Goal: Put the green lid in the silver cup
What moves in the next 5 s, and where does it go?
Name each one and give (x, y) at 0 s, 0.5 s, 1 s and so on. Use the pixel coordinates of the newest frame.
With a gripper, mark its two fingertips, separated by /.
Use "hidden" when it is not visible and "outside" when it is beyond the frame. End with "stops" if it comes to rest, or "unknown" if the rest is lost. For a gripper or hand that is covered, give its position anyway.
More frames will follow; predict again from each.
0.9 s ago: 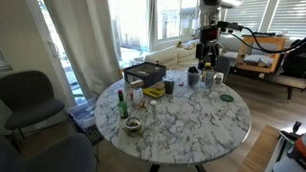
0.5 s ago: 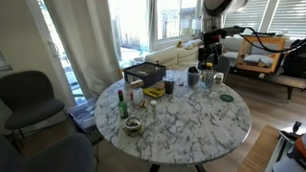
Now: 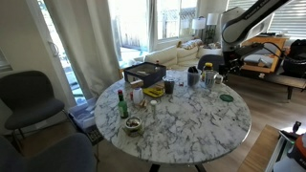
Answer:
gripper: (237, 74)/(226, 80) (243, 78)/(232, 84) (230, 72)/(219, 76) (233, 91)/(221, 93) (235, 92)/(224, 96) (231, 91)/(219, 95) (230, 93)/(218, 96) (227, 96)/(220, 97) (226, 97)/(221, 98) (225, 97)/(220, 98) (223, 97)/(220, 98)

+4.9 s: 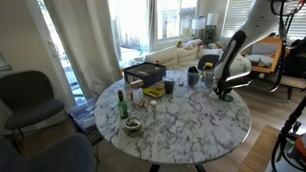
green round lid: (227, 98) (228, 97) (228, 93) (227, 86) (225, 79) (219, 76) (213, 73) (213, 72) (212, 71) stops
gripper: (223, 98)/(220, 98) (222, 97)/(221, 97) (223, 93)/(223, 93) (227, 86)/(226, 87) (220, 77)/(220, 78) (216, 70)/(215, 70) (217, 70)/(217, 71) (217, 70)/(217, 71) (214, 67)/(214, 68) (212, 69)/(212, 69) (210, 70)/(210, 71)

